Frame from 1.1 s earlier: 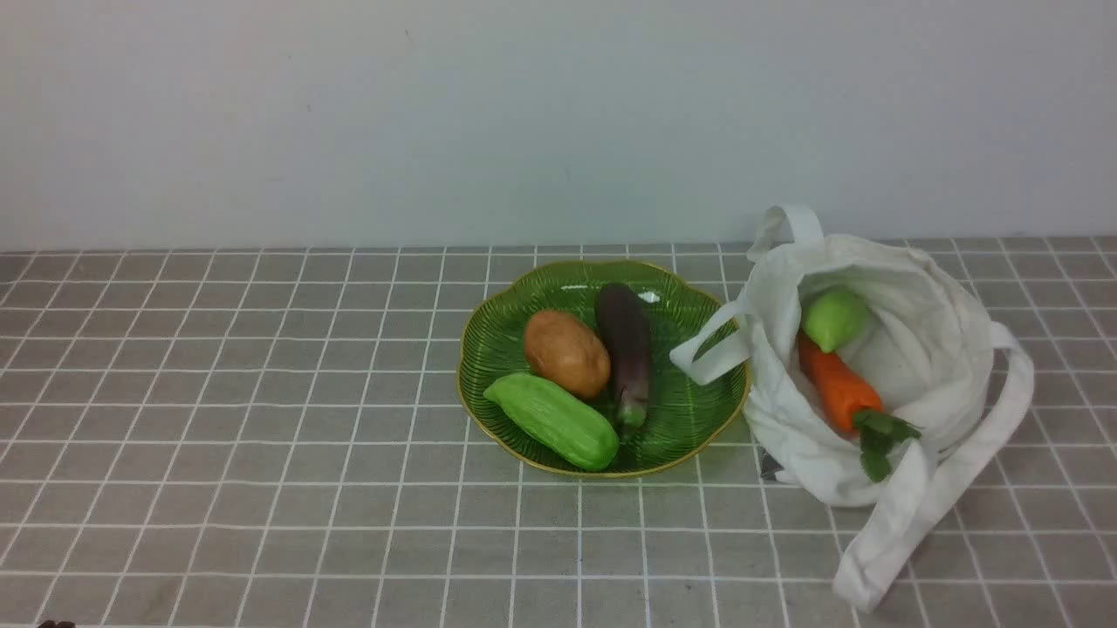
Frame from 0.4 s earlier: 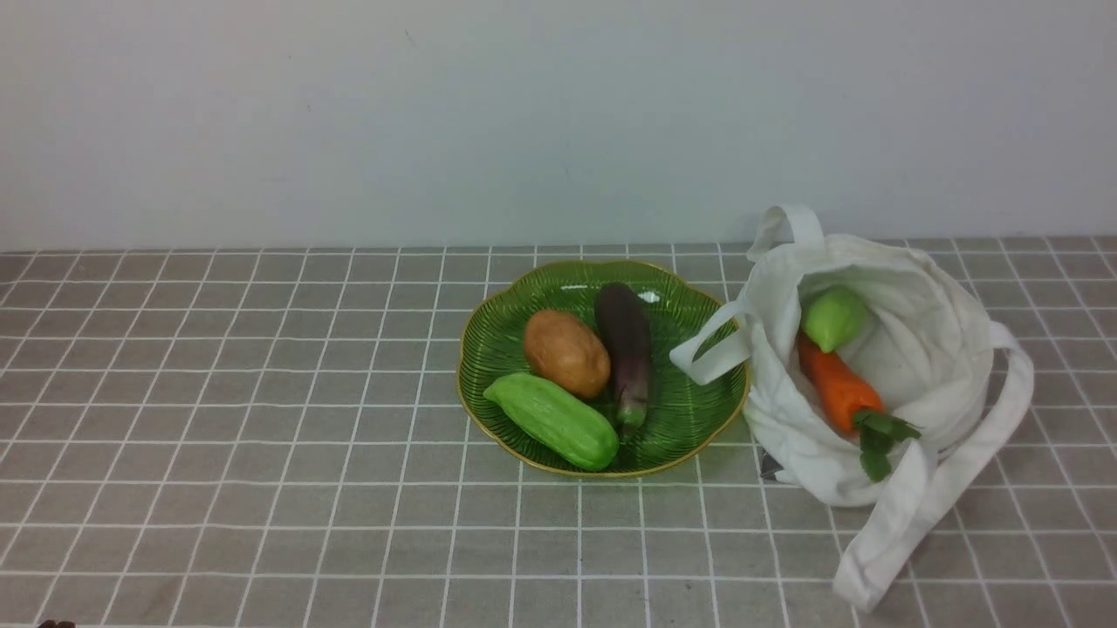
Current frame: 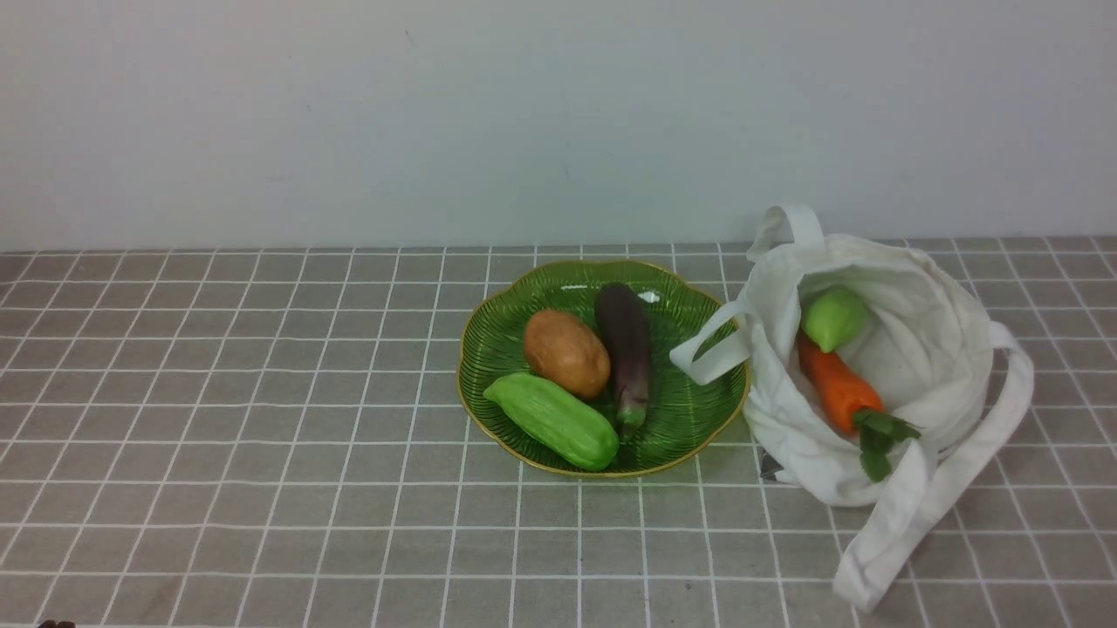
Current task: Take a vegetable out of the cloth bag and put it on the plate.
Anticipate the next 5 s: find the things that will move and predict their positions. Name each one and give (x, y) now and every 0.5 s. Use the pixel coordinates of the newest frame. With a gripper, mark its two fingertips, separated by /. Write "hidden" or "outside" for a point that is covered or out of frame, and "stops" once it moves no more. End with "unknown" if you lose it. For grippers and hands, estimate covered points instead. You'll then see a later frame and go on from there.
light green gourd: (834, 318) (834, 318) (834, 318) (834, 318) (834, 318) (834, 318) (835, 319) (846, 323) (891, 308) (803, 290) (670, 342)
robot's right gripper: outside outside outside outside (951, 468)/(953, 468) (847, 335)/(882, 340) (831, 296)/(896, 324) (815, 310)/(871, 333) (893, 303)/(951, 309) (751, 285)/(804, 285) (643, 339)/(688, 336)

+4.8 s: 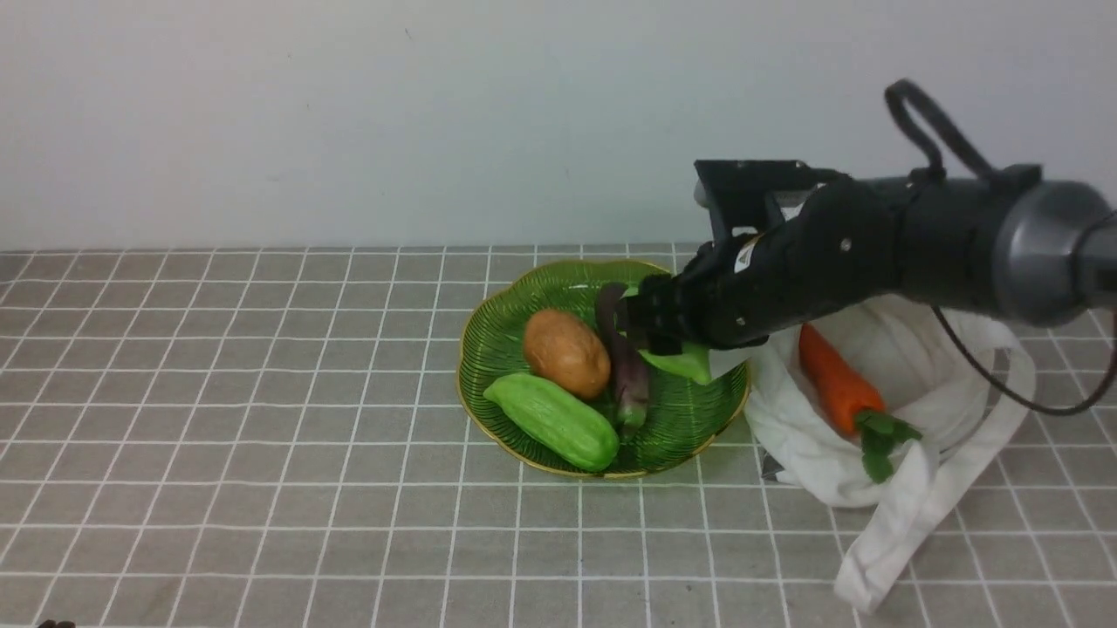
light green gourd: (667, 338) (675, 349) (667, 362) stops
robot's right gripper: (638, 331)/(685, 327) (664, 338)/(713, 338) (660, 291)/(742, 279) (843, 39)/(888, 24) outside (1096, 406)/(1096, 406) (1095, 405)/(1095, 405) outside outside outside outside

